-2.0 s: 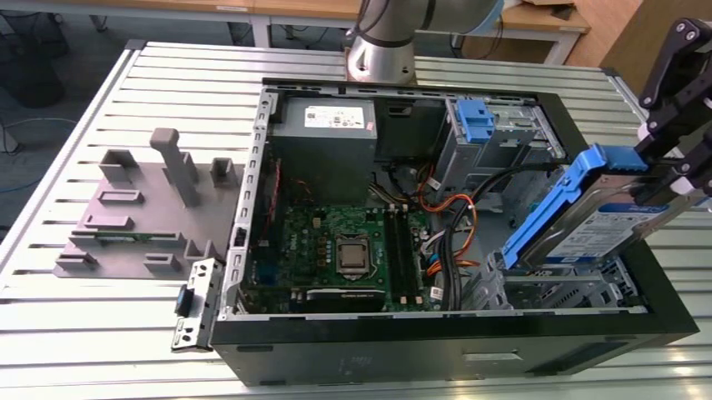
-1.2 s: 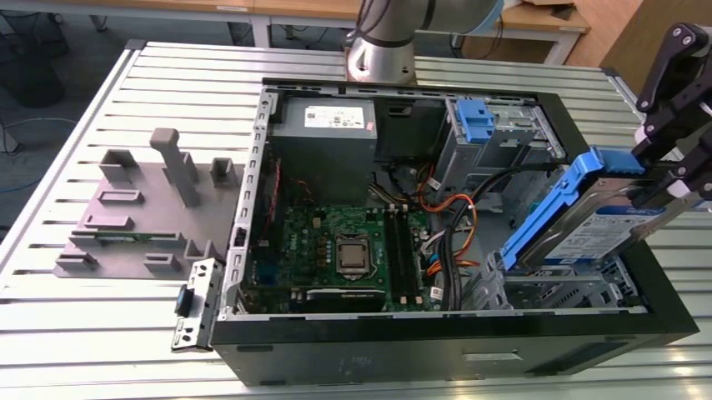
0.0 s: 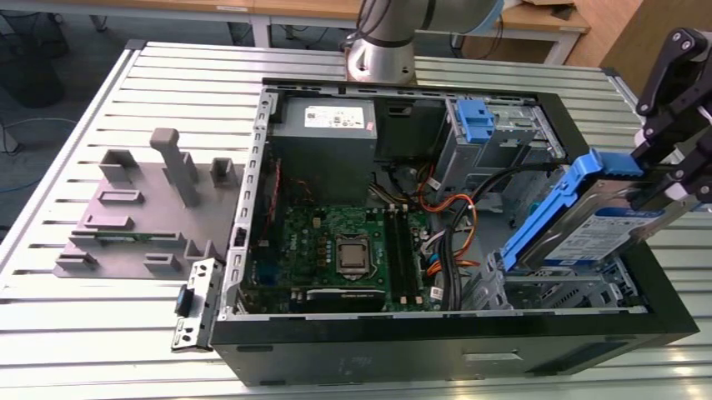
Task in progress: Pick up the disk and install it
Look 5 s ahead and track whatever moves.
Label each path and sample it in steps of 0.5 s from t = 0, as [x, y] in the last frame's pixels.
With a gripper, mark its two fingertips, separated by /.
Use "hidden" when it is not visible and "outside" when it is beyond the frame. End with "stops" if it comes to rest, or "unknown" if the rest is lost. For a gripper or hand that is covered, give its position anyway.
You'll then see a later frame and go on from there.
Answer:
hard disk in blue caddy: [594, 219] [593, 219] [591, 221] [586, 224] [582, 228] [578, 233] [574, 237] [569, 242] [566, 246] [563, 251] [560, 255]
black two-finger gripper: [620, 183]/[632, 206] [618, 184]/[630, 206] [615, 185]/[628, 208] [610, 189]/[623, 212] [606, 194]/[618, 216] [601, 199]/[613, 221] [596, 204]/[608, 225] [591, 209]/[603, 230] [586, 214]/[598, 234] [582, 219]/[593, 239] [576, 224]/[587, 244]

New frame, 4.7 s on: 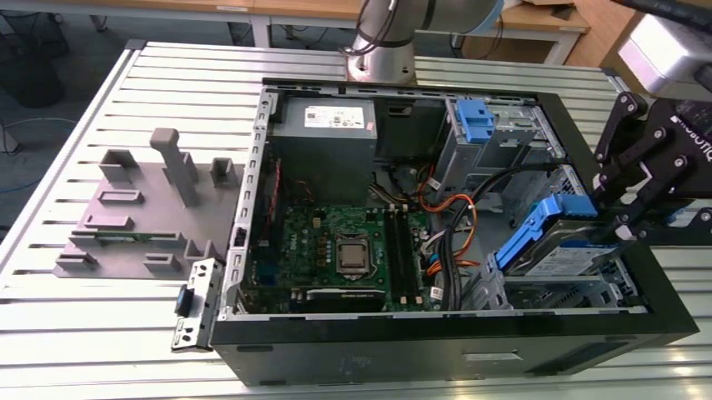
hard disk in blue caddy: [562, 252] [558, 257] [554, 262] [550, 267] [546, 269] [543, 272] [536, 274] [522, 289] [516, 294] stops
black two-finger gripper: [580, 221]/[591, 241] [574, 227]/[585, 246] [569, 232]/[579, 251] [564, 237]/[574, 257] [561, 240]/[571, 260] [558, 241]/[569, 263] [554, 233]/[571, 264] [552, 229]/[572, 264] stops

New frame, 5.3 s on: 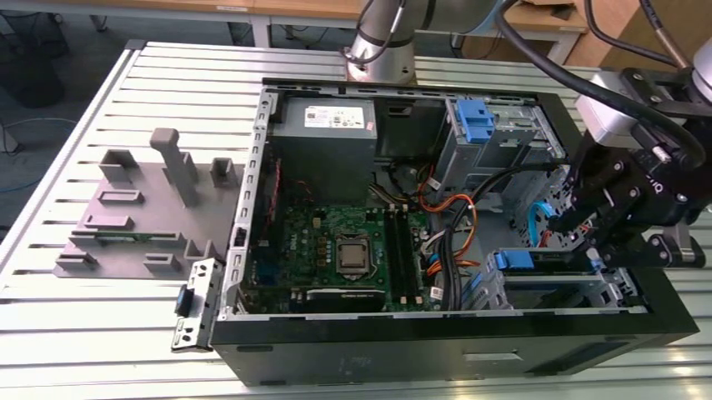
black two-finger gripper: [550, 224]/[571, 260] [549, 224]/[569, 259] [548, 223]/[568, 258] [548, 223]/[568, 258] [549, 224]/[570, 256] [550, 224]/[572, 253] [553, 222]/[576, 249] [551, 220]/[573, 247] [549, 219]/[570, 246] [547, 218]/[566, 245] [545, 217]/[563, 245]

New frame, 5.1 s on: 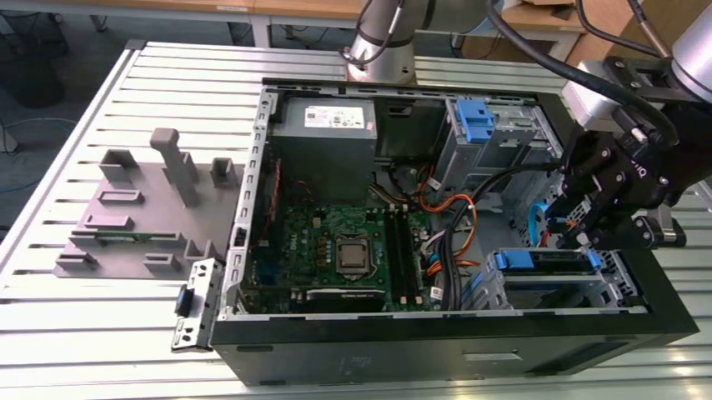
black two-finger gripper: [545, 217]/[562, 244] [545, 217]/[562, 244] [546, 219]/[561, 243] [547, 222]/[558, 241] [548, 224]/[557, 240] [548, 226]/[556, 239] [548, 228]/[554, 238] [549, 230]/[553, 238] [551, 233]/[556, 240] [553, 234]/[557, 242] [553, 238]/[557, 246]

